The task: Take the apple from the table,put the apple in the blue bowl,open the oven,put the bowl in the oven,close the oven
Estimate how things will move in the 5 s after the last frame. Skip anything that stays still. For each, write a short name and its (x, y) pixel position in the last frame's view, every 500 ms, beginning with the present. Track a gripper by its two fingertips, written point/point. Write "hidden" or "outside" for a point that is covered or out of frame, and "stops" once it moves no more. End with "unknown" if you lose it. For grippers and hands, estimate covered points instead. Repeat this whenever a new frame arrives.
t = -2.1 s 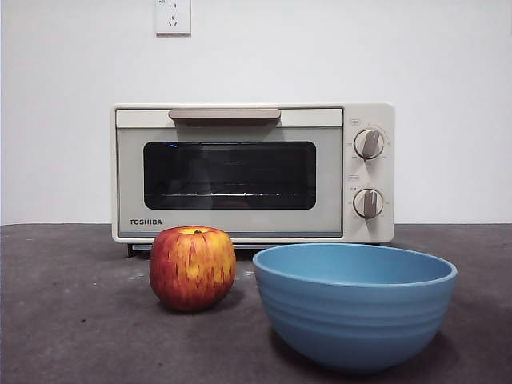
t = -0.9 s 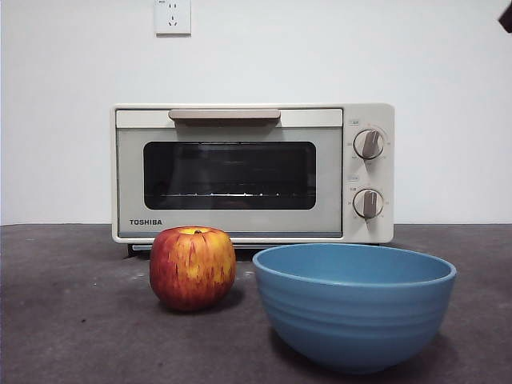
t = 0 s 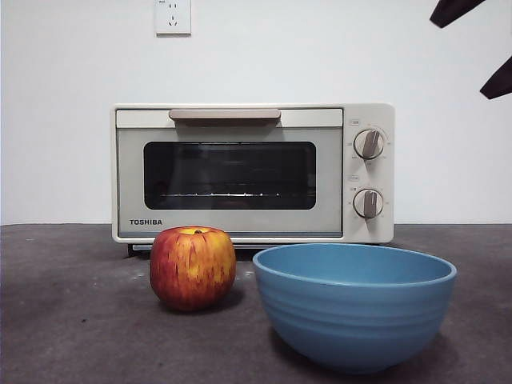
red and yellow apple: (193, 269) (193, 269) (193, 269) (193, 269) (198, 267) (250, 111) (322, 231) (338, 283) stops
left gripper: outside outside outside outside outside outside outside outside outside (89, 30)/(93, 25) (164, 60)/(168, 55)
right gripper: (435, 23)/(485, 95) (268, 60)/(332, 122) (182, 161)/(262, 189) (143, 272)/(236, 265) (156, 290)/(237, 274) (208, 122)/(290, 130) (284, 261)/(361, 241) (299, 293)/(373, 266) (284, 150)/(348, 166) (499, 134)/(510, 144) (510, 138)/(510, 148)

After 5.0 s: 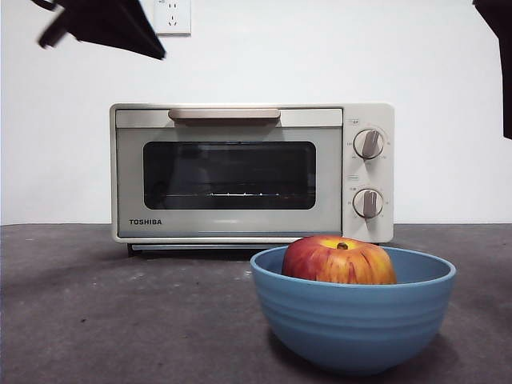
red and yellow apple: (339, 286) (339, 286) (339, 286) (339, 286) (339, 286) (339, 286) (339, 286) (340, 287) (342, 289) (272, 135) (248, 145)
blue bowl: (354, 309) (354, 309) (354, 309) (354, 309) (354, 309) (354, 309) (354, 309) (355, 309) (361, 312) (279, 152) (246, 162)
oven door with glass window: (230, 172) (230, 172) (230, 172) (226, 174) (218, 198) (214, 250) stops
left gripper: (162, 58)/(166, 54) (191, 85)/(195, 81) (208, 109)/(212, 105) (227, 124)/(231, 121) (201, 169)/(207, 165) (154, 70)/(161, 65) (34, 75)/(40, 69) (1, 105)/(7, 99) (4, 103)/(10, 97) (8, 98)/(16, 90) (16, 96)/(24, 89)
right gripper: (510, 138)/(510, 148) (508, 137)/(510, 148) (505, 136)/(510, 147) (504, 136)/(510, 147) (510, 138)/(510, 148) (464, 151)/(506, 161) (407, 240)/(469, 245) (408, 285)/(431, 284) (410, 289)/(424, 283) (335, 140)/(345, 140) (294, 155)/(298, 161)

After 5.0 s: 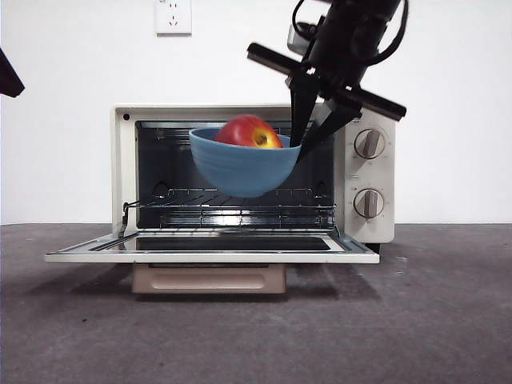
red and yellow apple: (248, 145) (252, 154) (266, 158) (253, 168) (249, 170) (249, 170) (249, 170) (252, 168) stops
blue bowl: (246, 162) (251, 168) (265, 171) (260, 174) (258, 174) (258, 174) (258, 174) (260, 172) (260, 165) (258, 166) (258, 170)
oven door with glass window: (214, 250) (214, 250) (214, 250) (214, 250) (214, 250) (214, 250) (215, 250) (216, 240) (223, 192) (229, 172) (230, 172)
left gripper: (16, 96)/(24, 89) (26, 94)/(34, 86) (27, 94)/(36, 86) (27, 94)/(35, 86) (26, 94)/(35, 86) (50, 157)/(56, 151) (65, 261)/(71, 254) (86, 264)/(92, 258) (108, 214)/(112, 209) (119, 179)/(122, 174) (125, 171)/(128, 166)
right gripper: (294, 154)/(298, 161) (295, 162)/(297, 170) (306, 165)/(308, 173) (293, 151)/(307, 170) (299, 134)/(322, 140) (353, 9)/(377, 19) (420, 1)/(440, 7) (444, 31)/(468, 42) (450, 31)/(476, 44) (450, 30)/(476, 43) (439, 34)/(465, 47)

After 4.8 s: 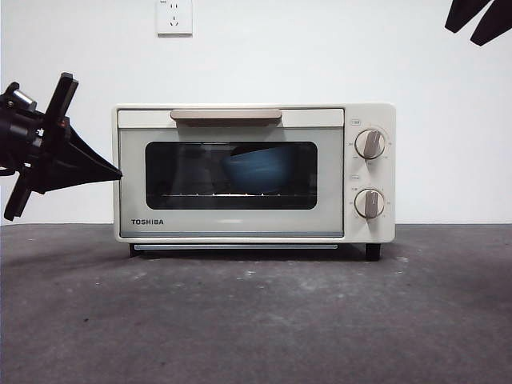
left gripper: (119, 179)/(122, 174) (130, 160)/(134, 155) (87, 106)/(93, 99) (44, 50)/(51, 41) (42, 51)/(48, 43) (31, 43)/(38, 35) outside outside outside outside outside
right gripper: (450, 30)/(476, 43) (424, 39)/(450, 52) (358, 56)/(381, 71) (354, 27)/(359, 34) (352, 18)/(357, 24) (351, 11)/(356, 17) stops

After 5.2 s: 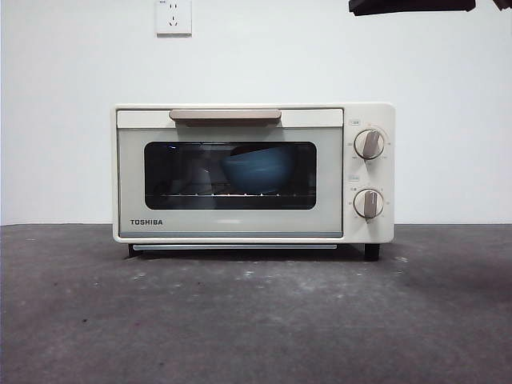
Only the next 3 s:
right gripper: (350, 8)/(355, 14) (367, 0)/(372, 1) outside outside outside outside outside

